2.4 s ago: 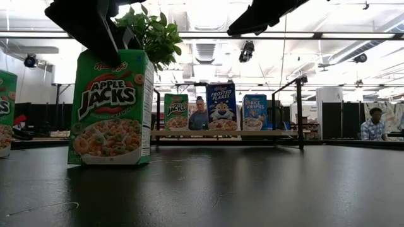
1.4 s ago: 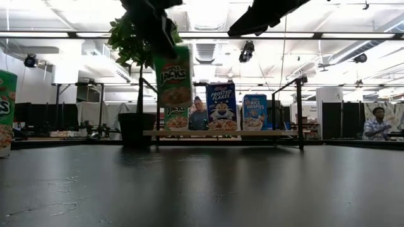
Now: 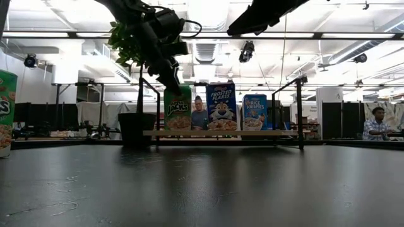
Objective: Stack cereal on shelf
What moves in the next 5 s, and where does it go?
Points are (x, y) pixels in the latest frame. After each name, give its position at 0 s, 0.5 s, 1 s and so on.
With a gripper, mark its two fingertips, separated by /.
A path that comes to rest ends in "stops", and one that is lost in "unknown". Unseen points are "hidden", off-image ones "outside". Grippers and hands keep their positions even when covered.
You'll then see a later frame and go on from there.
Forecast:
left gripper: (179, 95)/(181, 95) (181, 86)/(184, 84) (185, 80)/(187, 77) (189, 84)/(191, 82) (187, 84)/(189, 82) (187, 84)/(189, 82) (190, 84)/(192, 82) (190, 76)/(192, 74) (191, 46)/(193, 44) outside outside
right gripper: (229, 35)/(227, 32) (229, 35)/(227, 32) (229, 35)/(227, 32) (229, 35)/(227, 32) (229, 35)/(228, 32) (229, 36)/(228, 32) (229, 37)/(228, 33) (242, 38)/(240, 34) (288, 34)/(285, 24) outside outside

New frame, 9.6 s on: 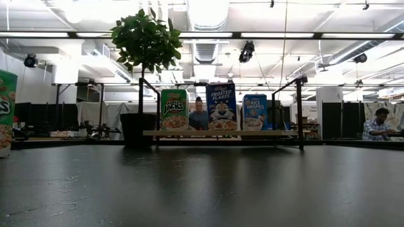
blue Rice Krispies cereal box: hidden hidden hidden hidden hidden hidden hidden hidden (387, 55) (335, 65) (283, 74)

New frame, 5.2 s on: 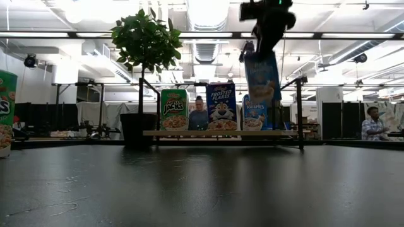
blue Rice Krispies cereal box: (263, 78) (261, 89) (260, 101) (259, 108) stops
right gripper: (260, 61)/(258, 61) (259, 74)/(257, 73) (258, 88)/(256, 86) (256, 88)/(255, 86) (251, 67)/(250, 64) (259, 101)/(258, 98) (259, 107)/(258, 104) (259, 112)/(258, 110) (259, 114)/(257, 112) (254, 91)/(256, 71) (253, 76)/(251, 41)

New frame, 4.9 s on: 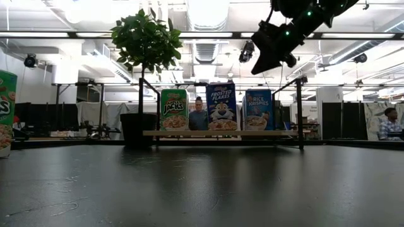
right gripper: (252, 74)/(251, 37) (256, 85)/(249, 54) (258, 89)/(249, 61) (262, 87)/(257, 55) (261, 93)/(257, 59) (246, 77)/(254, 47) (236, 59)/(254, 26) (233, 50)/(257, 15) (233, 50)/(258, 14) (235, 55)/(259, 19) (235, 57)/(259, 21)

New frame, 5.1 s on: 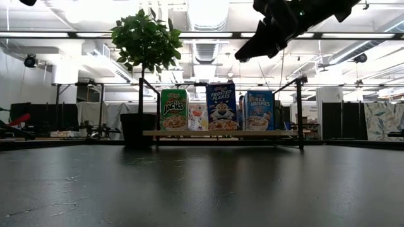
green Apple Jacks cereal box: hidden (0, 111) (0, 110) (14, 97) (87, 66) (156, 62) (174, 80) (175, 98) (175, 106) stops
left gripper: outside outside outside (18, 49)/(24, 48) (81, 33)/(87, 32) (151, 37)/(156, 38) (173, 61)/(176, 61) (175, 81)/(179, 81) (176, 89)/(180, 88) (177, 82)/(181, 79) (178, 74)/(182, 71)
right gripper: (235, 57)/(259, 21) (236, 59)/(261, 22) (238, 57)/(264, 19) (238, 54)/(267, 15) stops

